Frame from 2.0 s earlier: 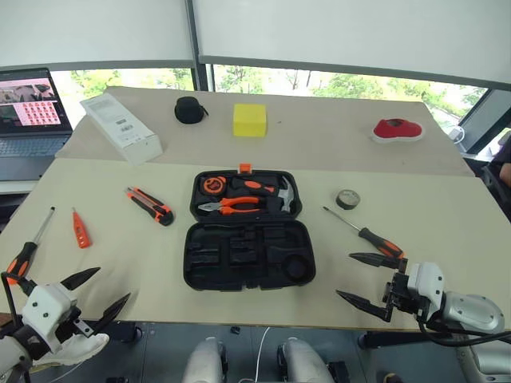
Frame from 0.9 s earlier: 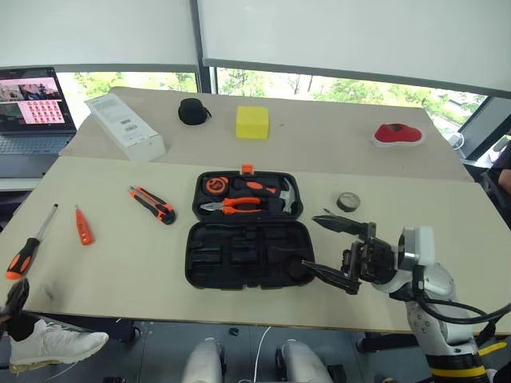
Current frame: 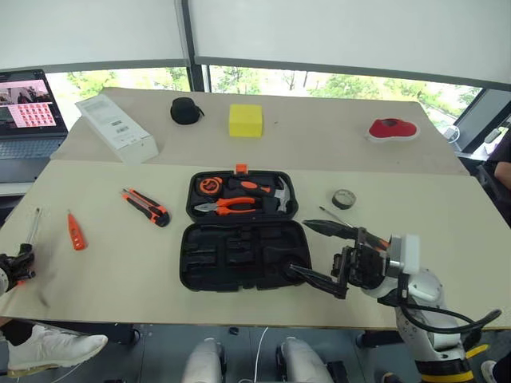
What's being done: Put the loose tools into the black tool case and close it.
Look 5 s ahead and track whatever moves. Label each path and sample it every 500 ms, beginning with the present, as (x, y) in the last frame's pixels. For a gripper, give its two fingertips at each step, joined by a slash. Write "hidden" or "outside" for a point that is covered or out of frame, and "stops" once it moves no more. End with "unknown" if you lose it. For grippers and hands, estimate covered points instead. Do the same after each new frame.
black and orange screwdriver: (26, 249) (150, 192) (242, 226) (246, 227) (247, 231) stops
black and orange screwdriver: (369, 235) (369, 235) (369, 235) (369, 235) (369, 235) (369, 235) (369, 235) (370, 231) (371, 225) (328, 225) (267, 229)
left gripper: (22, 256)/(34, 254) (148, 193)/(146, 204) (229, 223)/(228, 231) (238, 224)/(237, 231) (245, 226)/(244, 233) (248, 227)/(248, 232) (229, 205)/(242, 219) (214, 220)/(219, 251) (207, 237)/(206, 278) (187, 245)/(191, 287) (168, 246)/(179, 285)
right gripper: (302, 222)/(288, 266) (333, 215)/(318, 255) (345, 226)/(328, 260) (342, 222)/(325, 256) (340, 219)/(323, 253) (342, 224)/(324, 257) (395, 235)/(368, 259) (402, 241)/(383, 258) (391, 234)/(382, 245) (349, 227)/(347, 239) (292, 222)/(294, 237)

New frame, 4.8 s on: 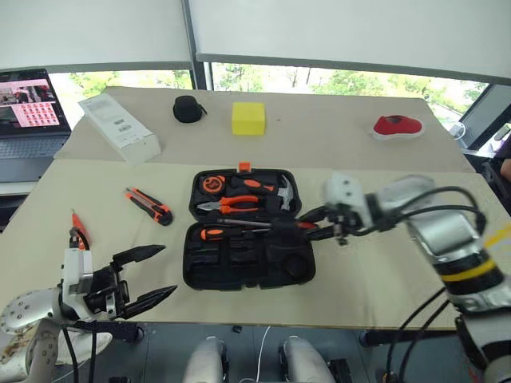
black and orange screwdriver: (270, 224) (262, 236) (257, 239) stops
left gripper: (166, 247)/(177, 286) (170, 246)/(183, 285) (171, 247)/(184, 285) (171, 244)/(185, 282) (171, 244)/(185, 282) (168, 247)/(184, 282) (170, 245)/(186, 281) (171, 243)/(188, 279) (100, 264)/(131, 283) (24, 294)/(65, 291) (43, 268)/(73, 266)
right gripper: (297, 219)/(300, 235) (283, 228)/(285, 240) (279, 233)/(282, 246) (264, 233)/(265, 242) (254, 233)/(254, 240) (251, 233)/(252, 239) (248, 234)/(249, 239) (245, 235)/(247, 239) (290, 224)/(285, 247) (330, 222)/(320, 258) (321, 211)/(311, 249)

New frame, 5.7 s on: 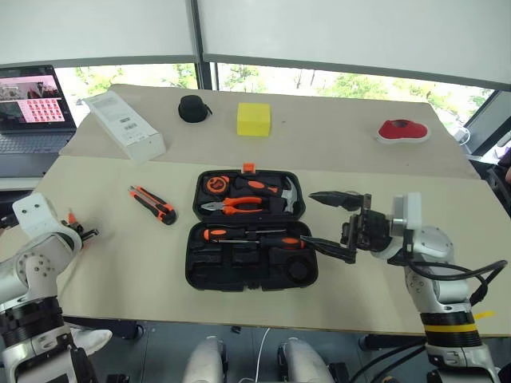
black tool case: (250, 230) (250, 230) (250, 230) (250, 230) (250, 230) (250, 230) (250, 230) (250, 230) (250, 230) (253, 231) (260, 229)
black and orange screwdriver: (256, 242) (256, 242) (256, 242) (256, 242) (256, 242) (256, 242) (256, 242) (256, 242) (256, 242) (261, 242) (269, 240)
orange voltage tester: (76, 229) (132, 235) (202, 242) (230, 250) (232, 251) (232, 251) (232, 251) (232, 251) (229, 251) (231, 251) (238, 248)
left gripper: (70, 232)/(83, 231) (127, 236)/(134, 239) (197, 240)/(198, 247) (225, 247)/(225, 255) (230, 242)/(229, 254) (237, 223)/(237, 246) (238, 234)/(236, 248) (237, 244)/(235, 250) (234, 252)/(233, 257) (225, 251)/(224, 256) (234, 249)/(233, 254)
right gripper: (308, 195)/(299, 237) (321, 203)/(310, 244) (335, 212)/(322, 252) (342, 214)/(327, 254) (340, 214)/(326, 254) (338, 217)/(325, 256) (336, 216)/(322, 255) (334, 215)/(320, 254) (334, 216)/(320, 254) (333, 218)/(320, 255) (333, 224)/(321, 261)

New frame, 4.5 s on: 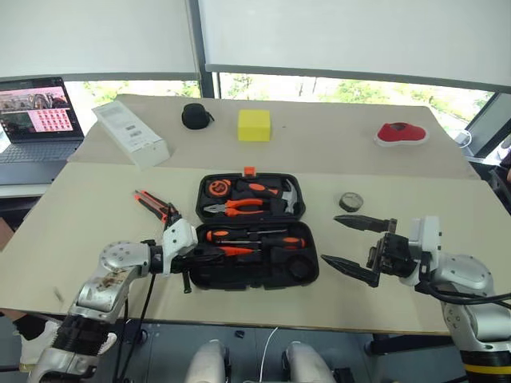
black tool case: (253, 231) (260, 229) (262, 229) (264, 229) (265, 228) (262, 228) stops
black and orange screwdriver: (244, 233) (252, 232) stops
black and orange screwdriver: (261, 242) (269, 240) stops
orange voltage tester: (231, 251) (238, 248) (241, 248) (242, 249) (243, 249) (240, 250) stops
orange and black utility knife: (152, 206) (152, 206) (152, 206) (152, 206) (152, 206) (152, 206) (152, 206) (152, 206) (152, 206) (153, 205) (156, 192)
left gripper: (225, 251)/(224, 256) (234, 249)/(233, 254) (240, 249)/(239, 254) (246, 247)/(245, 252) (253, 246)/(252, 251) (230, 228)/(235, 241) (157, 224)/(179, 240) (89, 233)/(128, 231) (137, 209)/(157, 198) (148, 208)/(165, 198) (152, 198)/(165, 191)
right gripper: (333, 218)/(320, 255) (333, 224)/(321, 261) (333, 228)/(320, 263) (333, 230)/(320, 265) (333, 232)/(320, 267) (340, 226)/(326, 261) (356, 220)/(339, 253) (358, 219)/(342, 252) (346, 216)/(333, 252) (341, 213)/(329, 250) (343, 208)/(330, 246)

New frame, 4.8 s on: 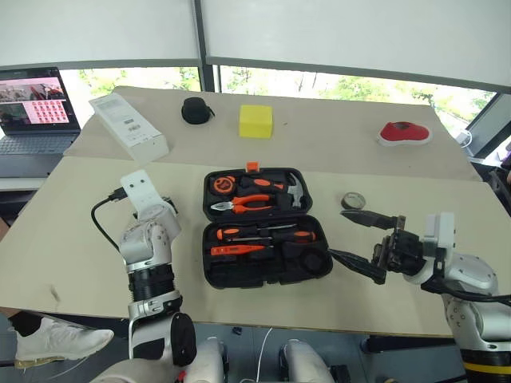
orange and black utility knife: (155, 203) (157, 175) (225, 230) (256, 261) (259, 266) (259, 268) (259, 270) (257, 270) (254, 270) stops
left gripper: (152, 207)/(164, 201) (152, 183)/(165, 176) (217, 231)/(220, 238) (249, 258)/(246, 272) (257, 263)/(255, 278) (262, 262)/(260, 273) (266, 260)/(264, 266) (262, 256)/(260, 261) (221, 232)/(226, 246) (176, 205)/(189, 234) (204, 216)/(212, 253)
right gripper: (340, 212)/(327, 250) (348, 203)/(333, 240) (350, 226)/(342, 267) (350, 236)/(345, 279) (350, 236)/(343, 279) (350, 237)/(342, 277) (350, 237)/(340, 275) (356, 235)/(345, 271) (381, 233)/(363, 260) (389, 209)/(366, 229) (352, 192)/(341, 213)

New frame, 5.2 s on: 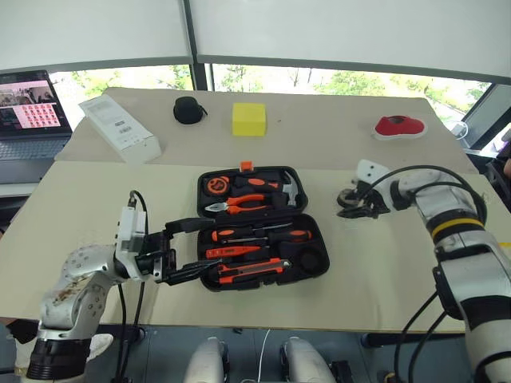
black tool case: (259, 228) (259, 228) (259, 228) (259, 228) (259, 228) (259, 228) (253, 242) (252, 245) (252, 245) (252, 245) (249, 241)
black and orange screwdriver: (252, 231) (252, 231) (252, 231) (252, 231) (252, 231) (252, 231) (244, 244) stops
black and orange screwdriver: (270, 238) (270, 238) (270, 238) (270, 238) (270, 238) (270, 238) (263, 255) (263, 258) (263, 258) (263, 258) (260, 254)
orange voltage tester: (239, 251) (239, 251) (239, 251) (239, 251) (239, 251) (239, 251) (225, 264) (224, 266) (224, 266) (224, 266) (222, 263)
orange and black utility knife: (252, 271) (252, 271) (252, 271) (252, 271) (252, 271) (252, 271) (239, 287) (236, 290) (236, 290) (236, 290) (234, 286)
roll of black tape: (348, 199) (332, 193) (313, 248) (311, 256) (311, 259) (311, 259) (303, 283) (301, 289) (301, 289) (301, 289) (298, 284)
left gripper: (216, 221)/(222, 261) (214, 230)/(220, 271) (207, 250)/(210, 295) (208, 251)/(214, 295) (196, 239)/(205, 272) (200, 227)/(201, 237) (200, 231)/(198, 236) (176, 229)/(184, 235) (198, 211)/(198, 217) stops
right gripper: (343, 196)/(337, 214) (331, 195)/(327, 202) (314, 253)/(309, 264) (314, 256)/(309, 268) (312, 238)/(314, 256) (306, 215)/(305, 222) (304, 227)/(303, 231) (314, 226)/(309, 235) (307, 208)/(307, 215) (302, 212)/(301, 218) (297, 211)/(296, 217)

